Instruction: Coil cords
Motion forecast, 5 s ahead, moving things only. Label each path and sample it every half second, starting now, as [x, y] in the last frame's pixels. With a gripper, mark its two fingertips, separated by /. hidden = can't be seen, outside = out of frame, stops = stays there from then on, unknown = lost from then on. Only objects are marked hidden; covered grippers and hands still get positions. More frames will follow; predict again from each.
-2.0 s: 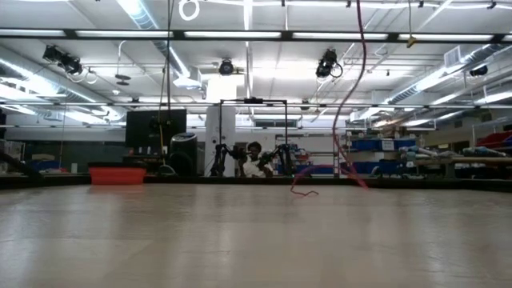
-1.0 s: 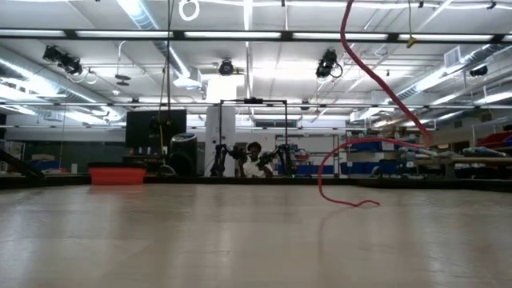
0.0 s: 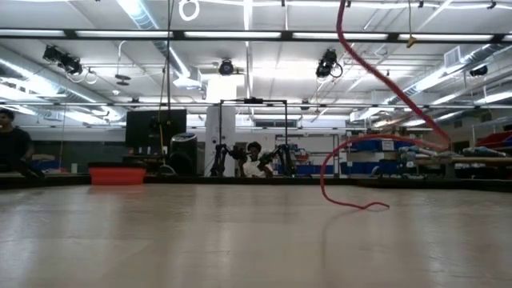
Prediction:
red cord: [384, 122] [368, 129] [361, 132] [342, 141] [308, 146] [307, 144] [321, 140] [323, 142] [320, 143] [317, 144] [314, 146]
robot's right gripper: outside [382, 104]/[382, 104] outside [423, 125]/[423, 125] outside outside outside outside outside outside outside

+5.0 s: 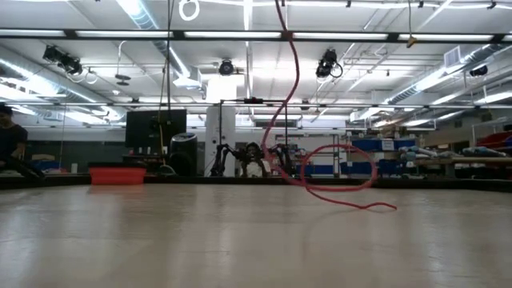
red cord: [314, 146] [308, 152] [342, 144] [376, 136] [380, 130] [378, 125] [376, 121] [378, 120] [383, 121] [388, 122] [382, 120]
black cord spool: hidden [246, 1] [270, 1] [293, 2] hidden hidden hidden hidden hidden hidden hidden
robot's left gripper: outside outside outside outside outside outside outside [342, 4]/outside outside [364, 15]/outside [359, 4]/outside

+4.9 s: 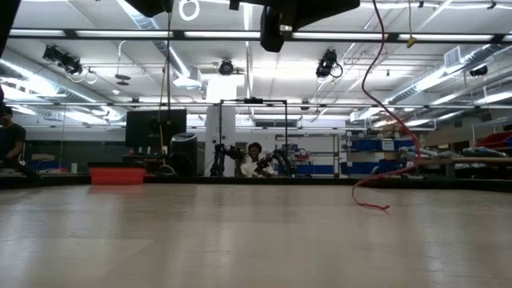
red cord: [383, 120] [378, 118] [364, 118] [351, 119] [338, 120] [364, 131] [413, 141] [426, 138] [415, 133] [409, 131] [398, 133]
black cord spool: hidden hidden hidden hidden [352, 6] [352, 10] [344, 7] [342, 6] [339, 2] [334, 1] [325, 6]
robot's left gripper: [360, 2]/outside outside outside outside outside outside outside outside outside outside outside

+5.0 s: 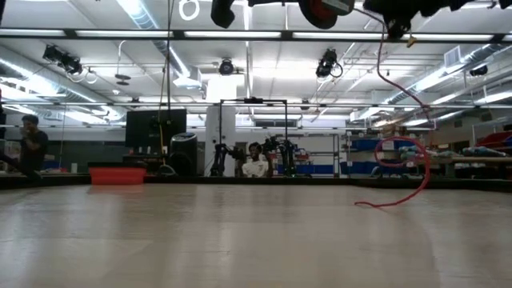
red cord: [398, 133] [389, 128] [389, 128] [382, 127] [362, 123] [346, 126] [339, 128] [336, 126] [334, 124] [327, 130] [316, 128]
black cord spool: [325, 6] [315, 3] [316, 3] [317, 2] [317, 2] [317, 1] [317, 1] [316, 0] [316, 0] [318, 0] hidden
robot's right gripper: outside [358, 25]/[356, 29] [366, 43]/[364, 46] [367, 32]/[364, 35] [363, 28]/[360, 31] [362, 18]/[360, 20] [359, 22]/[359, 22] [359, 24]/[359, 24] [350, 26]/[350, 26] [327, 33]/[327, 33] [319, 14]/[319, 14]

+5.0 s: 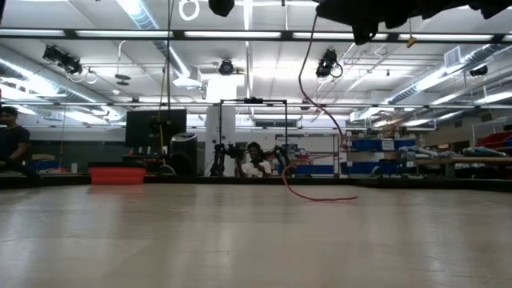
red cord: [316, 128] [310, 136] [362, 131] [361, 132] [360, 134] [356, 134] [364, 124] [367, 120] [367, 119] [363, 118] [357, 128]
black cord spool: hidden [328, 19] [334, 30] [334, 24] [342, 17] [340, 18] [340, 4] hidden hidden hidden hidden
robot's left gripper: outside [311, 13]/[311, 13] [316, 23]/[316, 23] [318, 11]/[318, 11] [327, 4]/[327, 4] outside outside [326, 4]/outside [339, 16]/outside [345, 10]/outside [352, 5]/[354, 4]
robot's right gripper: [319, 14]/[319, 14] outside outside outside/[359, 4] outside [351, 7]/[351, 8] outside outside outside outside outside

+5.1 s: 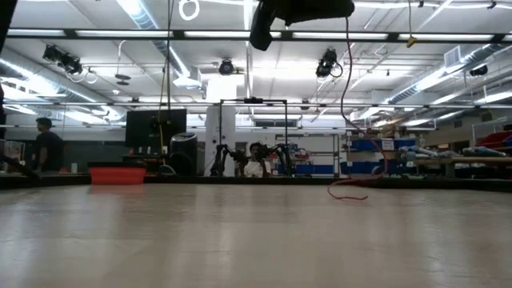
red cord: [356, 130] [334, 118] [328, 129] [339, 134] [378, 129] [381, 125] [372, 120] [370, 118] [363, 114] [366, 109] [370, 108]
black cord spool: hidden [345, 0] [358, 3] [366, 5] hidden hidden hidden hidden hidden hidden hidden
robot's left gripper: [352, 8]/[352, 8] outside outside outside outside outside outside outside outside outside outside

